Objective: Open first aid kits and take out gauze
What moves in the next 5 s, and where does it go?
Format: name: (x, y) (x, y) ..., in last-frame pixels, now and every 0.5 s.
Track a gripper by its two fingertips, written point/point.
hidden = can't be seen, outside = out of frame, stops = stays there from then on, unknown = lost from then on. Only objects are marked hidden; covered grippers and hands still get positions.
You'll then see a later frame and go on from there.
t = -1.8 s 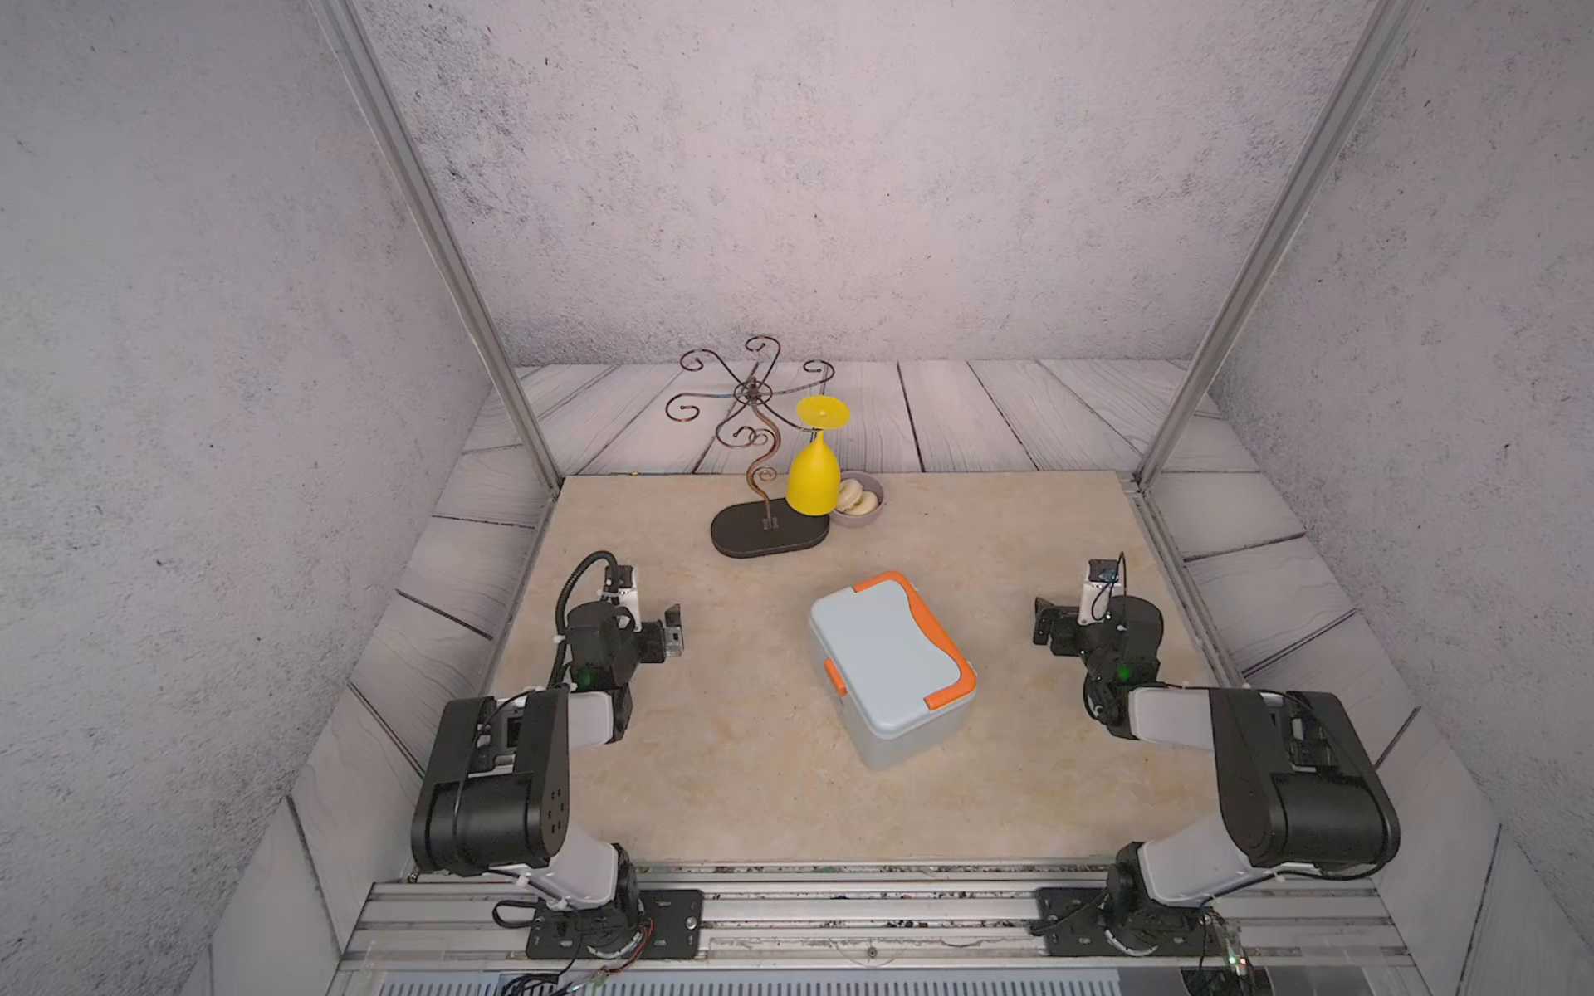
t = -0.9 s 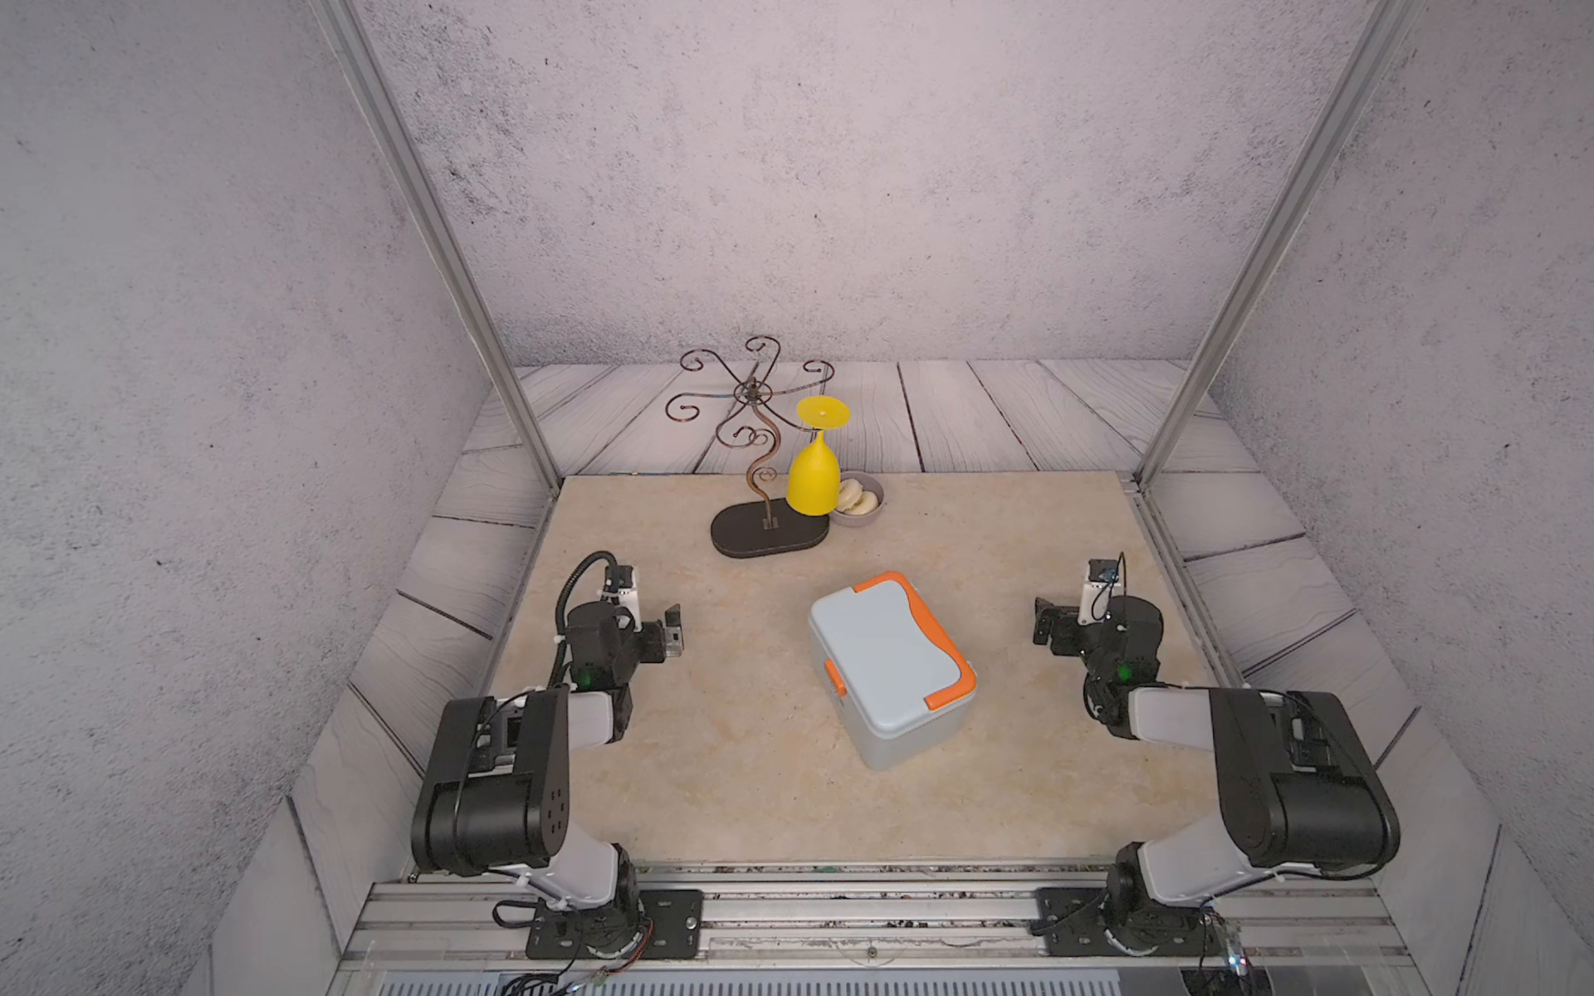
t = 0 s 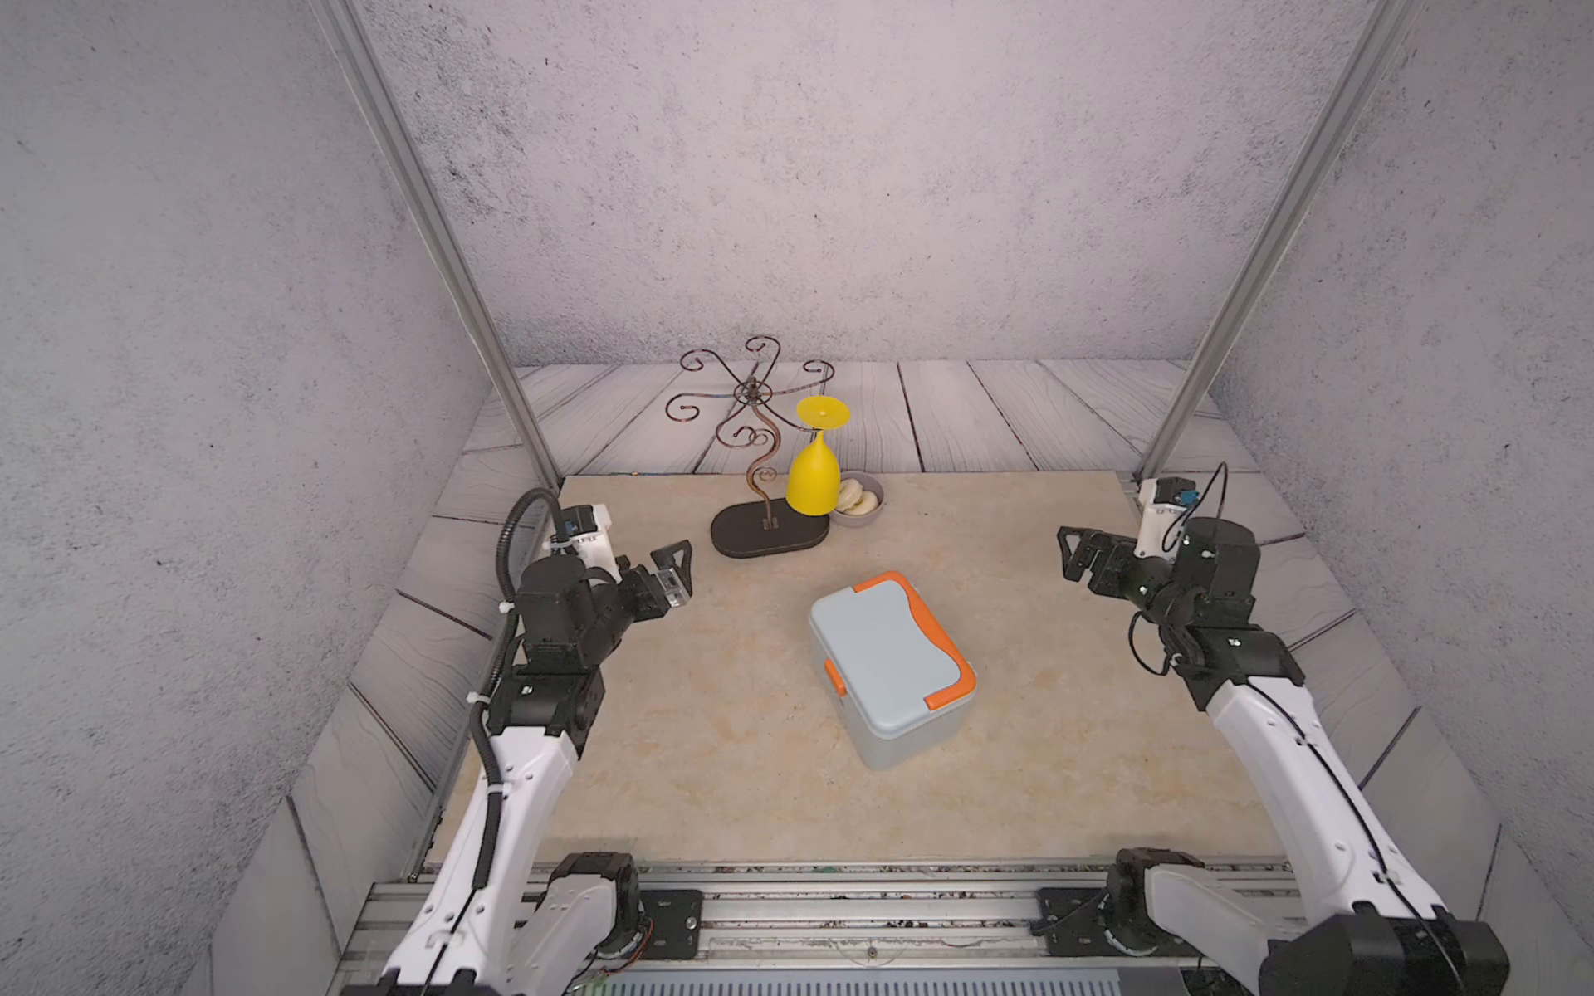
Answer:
robot's left gripper: (629, 561)/(687, 546) (691, 634)/(720, 601) (793, 684)/(816, 653) (823, 678)/(845, 647) (833, 675)/(851, 647) (825, 679)/(841, 658) (812, 688)/(828, 666) (800, 691)/(817, 670) (820, 672)/(845, 648) (822, 624)/(851, 596) (843, 653)/(857, 625)
robot's right gripper: (1063, 531)/(1123, 544) (1016, 567)/(1052, 588) (950, 608)/(993, 621) (907, 643)/(949, 649) (901, 649)/(940, 652) (893, 646)/(930, 645) (879, 646)/(915, 642) (874, 644)/(909, 640) (900, 636)/(940, 633) (938, 643)/(996, 636) (916, 637)/(956, 636)

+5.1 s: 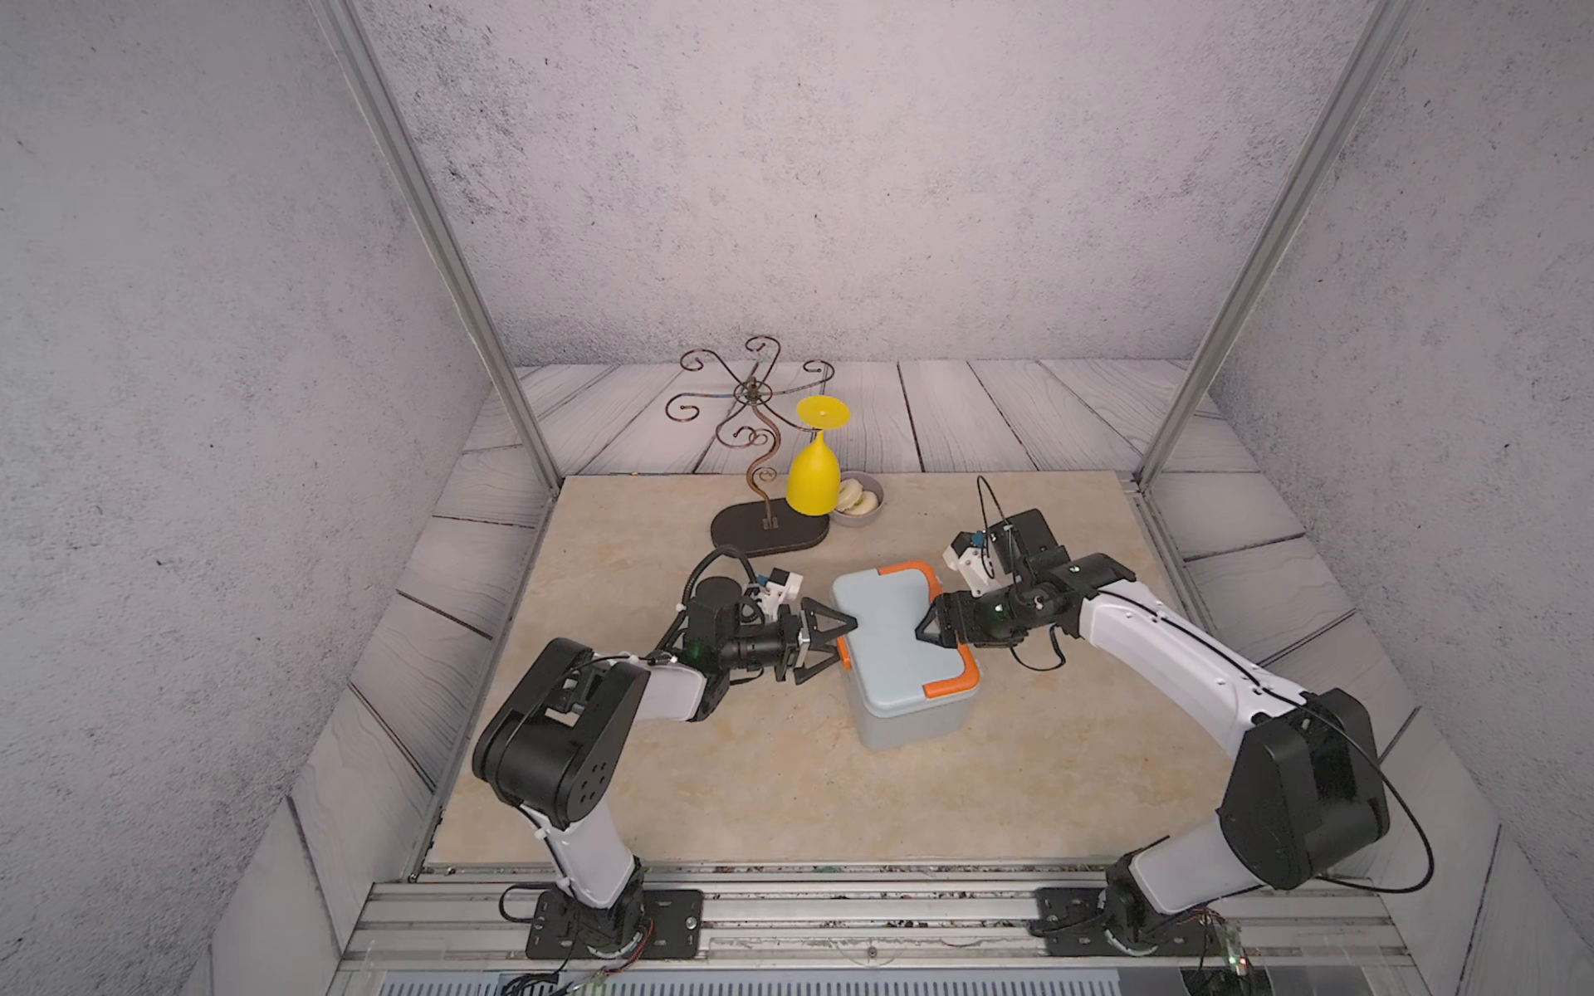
robot's left gripper: (846, 651)/(857, 623) (847, 643)/(851, 630) (841, 645)/(847, 632) (827, 651)/(841, 631) (816, 647)/(835, 626) (801, 651)/(850, 647) (795, 662)/(845, 660) (764, 674)/(807, 660) (798, 653)/(837, 641) (799, 666)/(841, 668) (794, 659)/(841, 674)

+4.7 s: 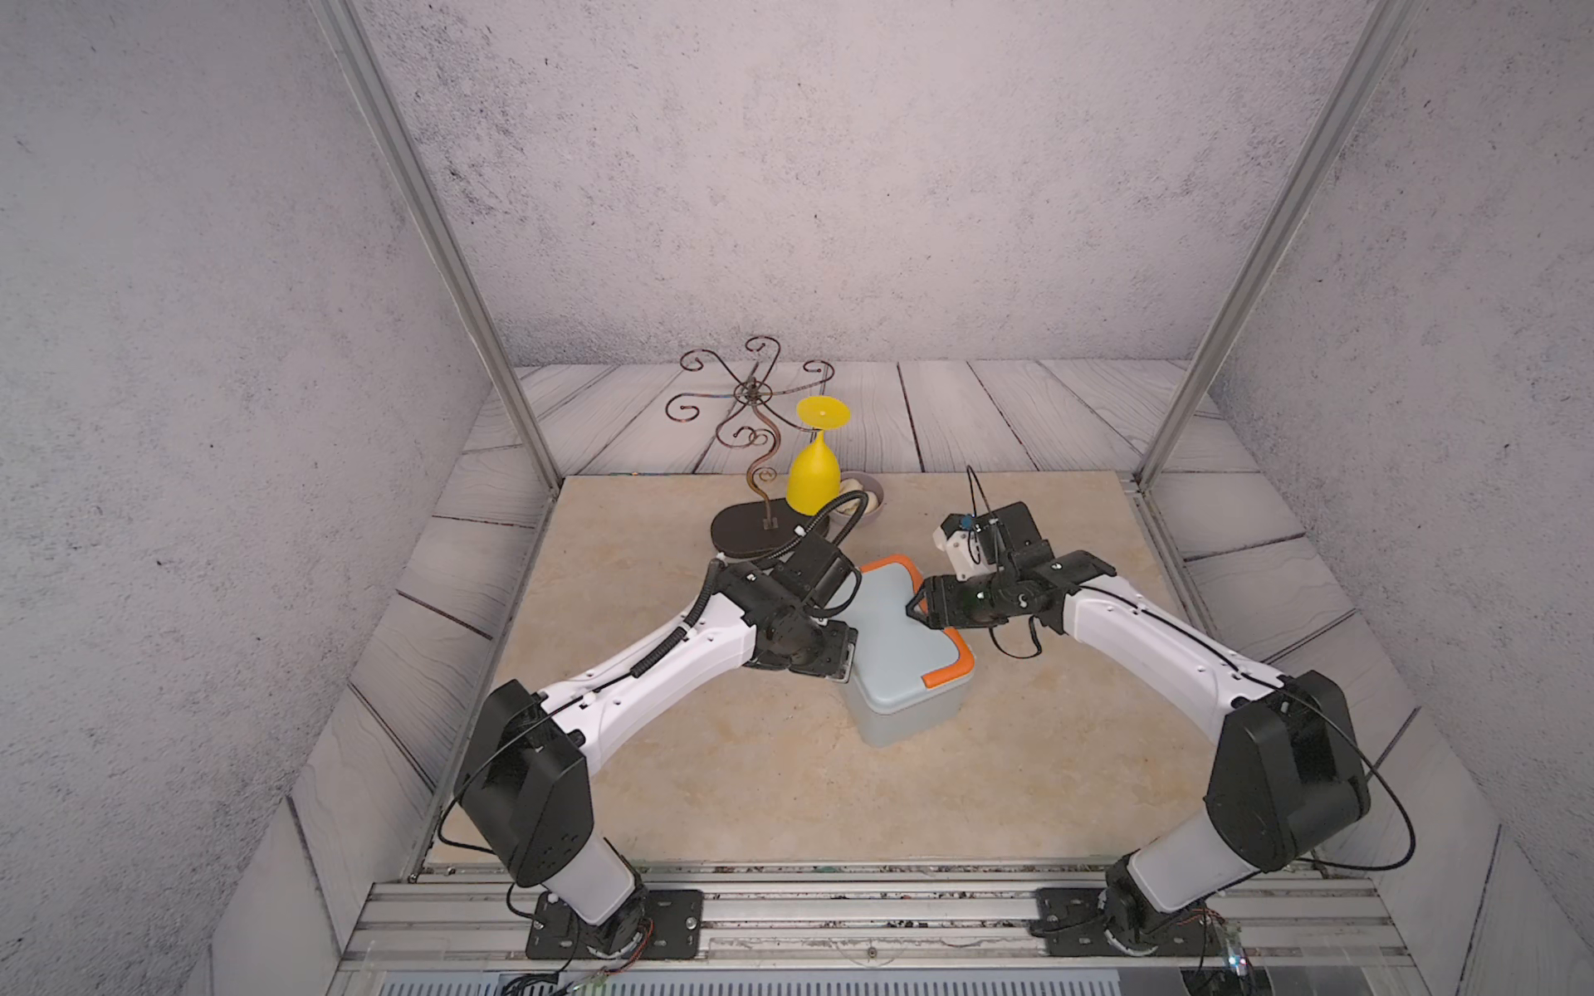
robot's left gripper: (802, 659)/(849, 667) (789, 653)/(836, 668) (741, 661)/(787, 657) (787, 600)/(830, 593) (837, 617)/(874, 609) (823, 633)/(863, 625) (820, 647)/(861, 637) (838, 644)/(877, 629) stops

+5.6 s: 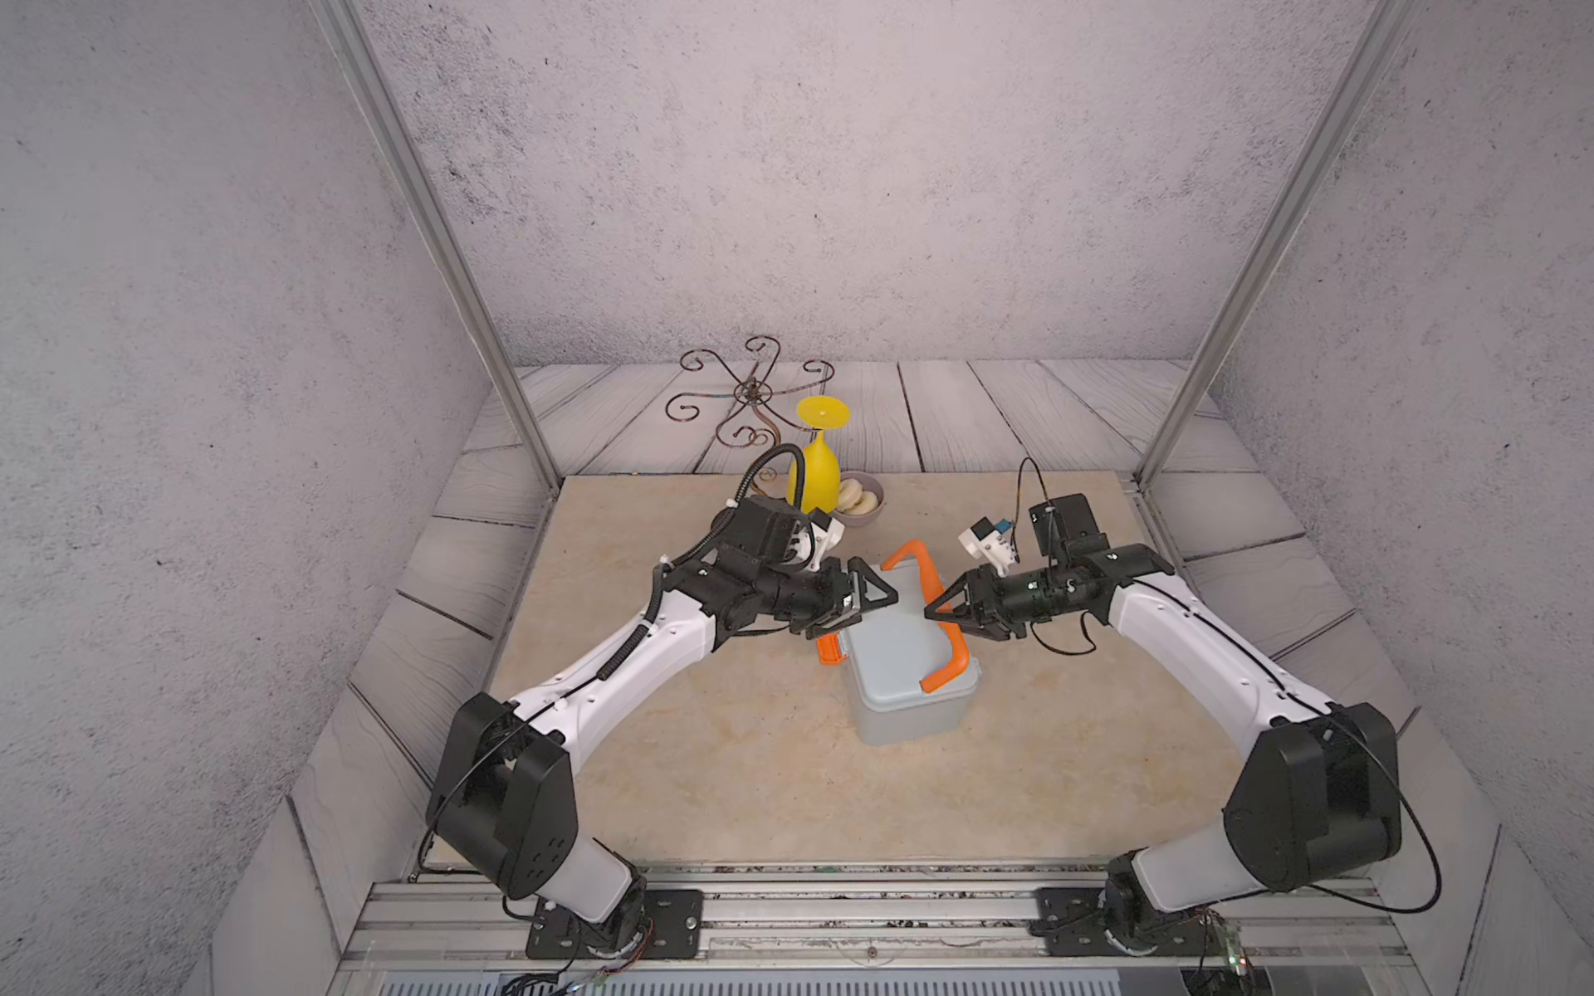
robot's left gripper: (862, 616)/(897, 597) (851, 609)/(887, 591) (786, 609)/(810, 596) (784, 645)/(831, 645) (779, 660)/(826, 664) (777, 657)/(824, 662) (775, 657)/(823, 662) (791, 609)/(835, 612) (856, 638)/(888, 649) stops
robot's right gripper: (926, 613)/(940, 623) (936, 615)/(939, 617) (954, 597)/(956, 599) (960, 597)/(962, 600) (988, 608)/(990, 611) (1018, 622)/(1023, 628) (1028, 647)/(1049, 663) (1036, 647)/(1060, 665) (1038, 642)/(1078, 670) stops

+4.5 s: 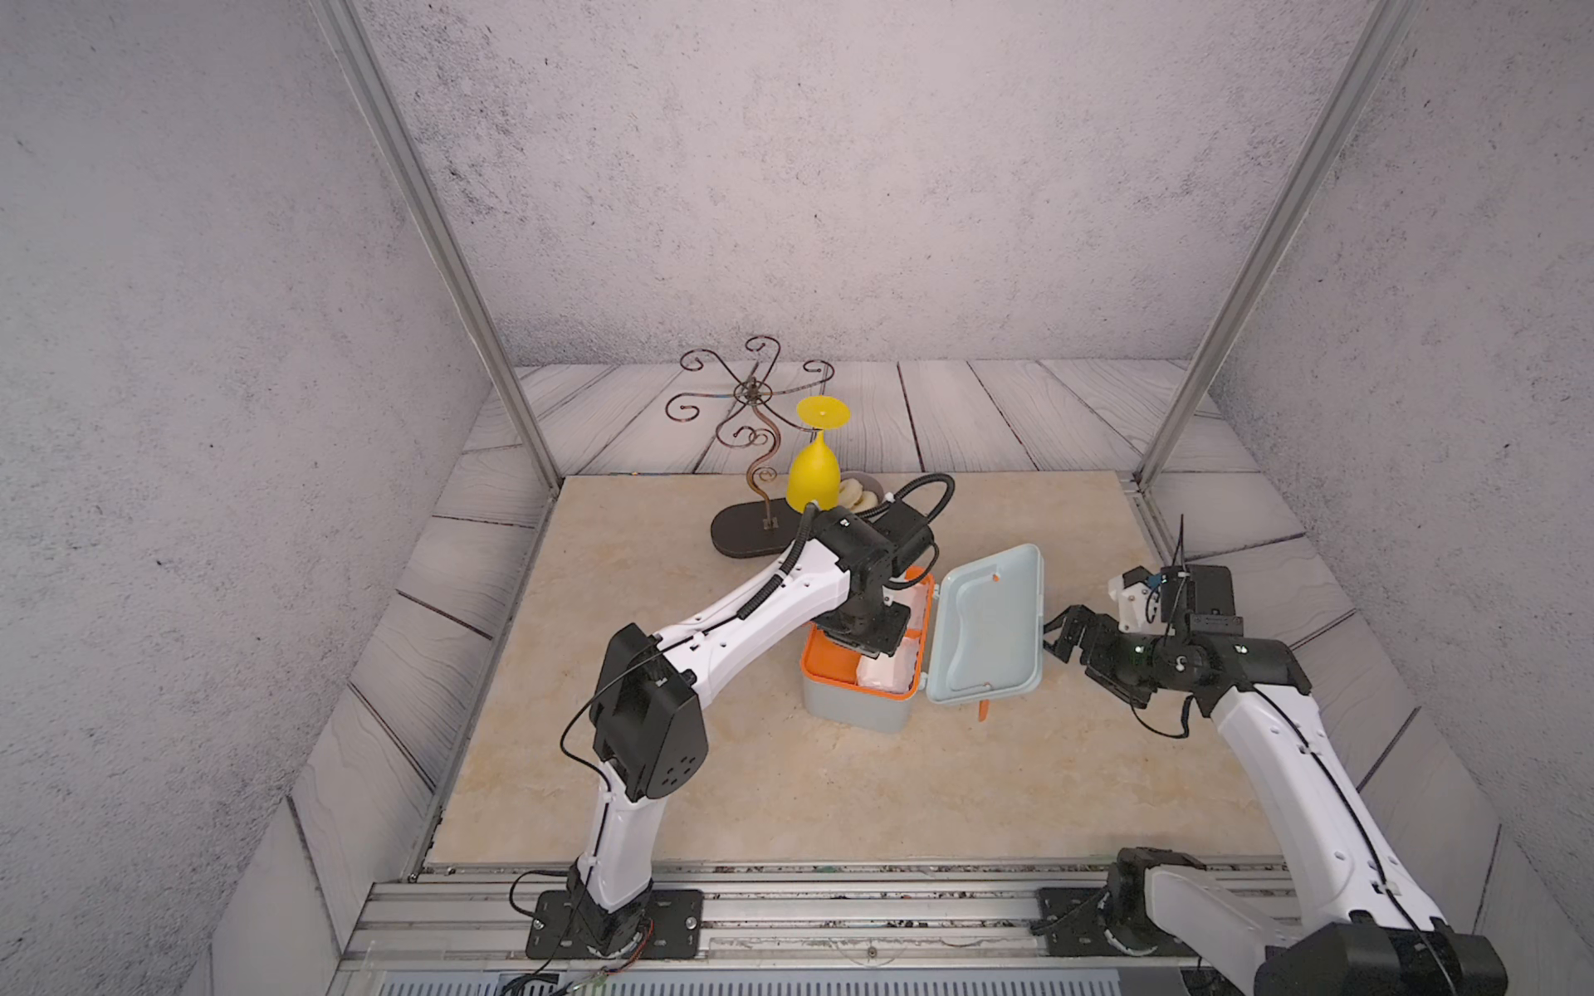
white gauze packet: (887, 662) (884, 660) (884, 660) (879, 649) (768, 619) (695, 646) (687, 659) hidden hidden hidden (687, 660)
white gauze packet: (902, 600) (902, 600) (902, 600) (902, 600) (902, 600) (902, 600) (902, 600) (902, 600) (902, 601) (867, 584) (756, 584)
robot's left gripper: (864, 649)/(875, 653) (856, 646)/(877, 654) (848, 641)/(879, 654) (863, 654)/(864, 655) (737, 603)/(738, 603) (674, 640)/(684, 637) (756, 571)/(790, 570) (863, 584)/(896, 596) (870, 592)/(886, 598) (877, 586)/(877, 586) (696, 555)/(696, 555)

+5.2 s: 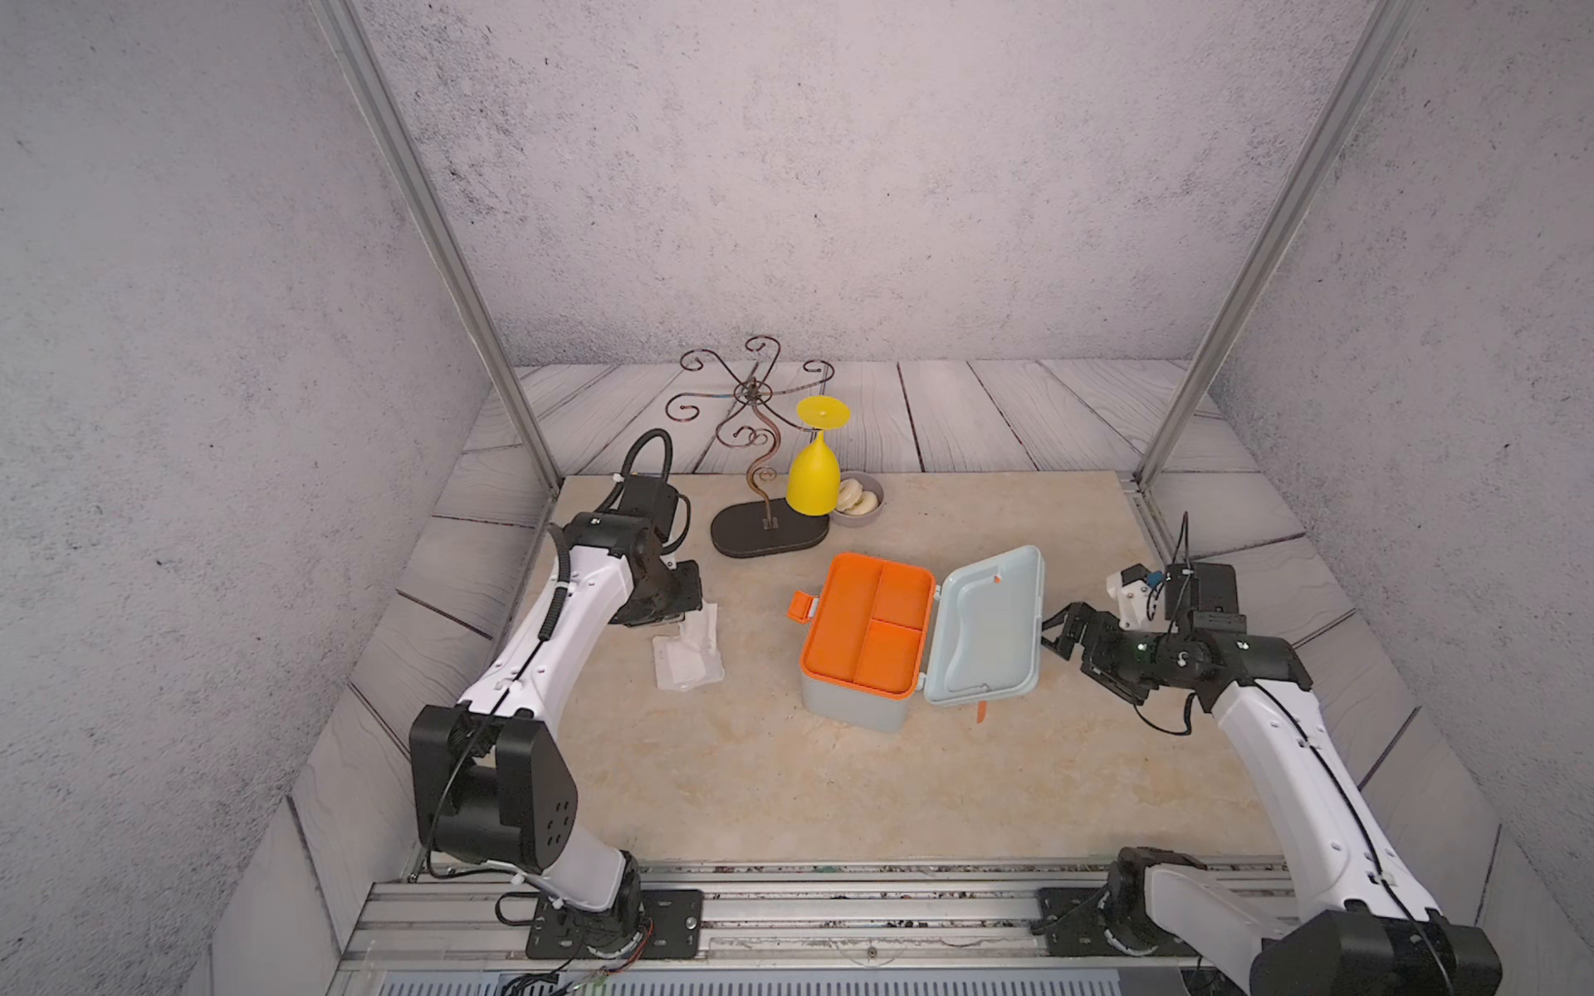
orange compartment tray: (869, 625) (869, 625) (869, 625) (869, 625) (869, 625) (869, 625) (869, 625) (864, 625) (862, 556) (864, 571) (869, 605)
white gauze packet: (695, 635) (711, 659) (709, 622) (690, 583) (705, 598) (705, 598) (705, 598) (705, 598) hidden (705, 598) (705, 598)
robot's left gripper: (679, 613)/(680, 613) (696, 640)/(697, 640) (721, 622)/(722, 622) (674, 577)/(674, 576) (660, 576)/(700, 562) (809, 598)/(849, 605) (847, 638)/(869, 647) (858, 638)/(860, 638) (861, 567)/(863, 568) (853, 583)/(855, 583) (867, 623)/(868, 623)

